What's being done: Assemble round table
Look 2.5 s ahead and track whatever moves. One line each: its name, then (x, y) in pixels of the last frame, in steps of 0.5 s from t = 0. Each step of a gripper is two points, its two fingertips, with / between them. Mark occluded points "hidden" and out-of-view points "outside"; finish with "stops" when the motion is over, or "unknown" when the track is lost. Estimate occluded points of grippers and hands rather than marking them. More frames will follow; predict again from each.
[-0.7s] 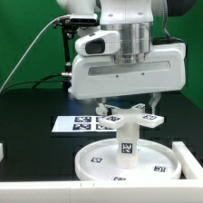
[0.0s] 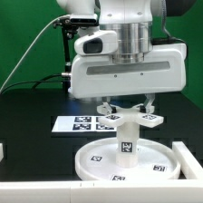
gripper: (117, 118)/(141, 116) (119, 116)/(140, 119) (121, 116)/(137, 120) (126, 115)/(133, 121) (127, 115)/(131, 122) (133, 91)/(140, 95)

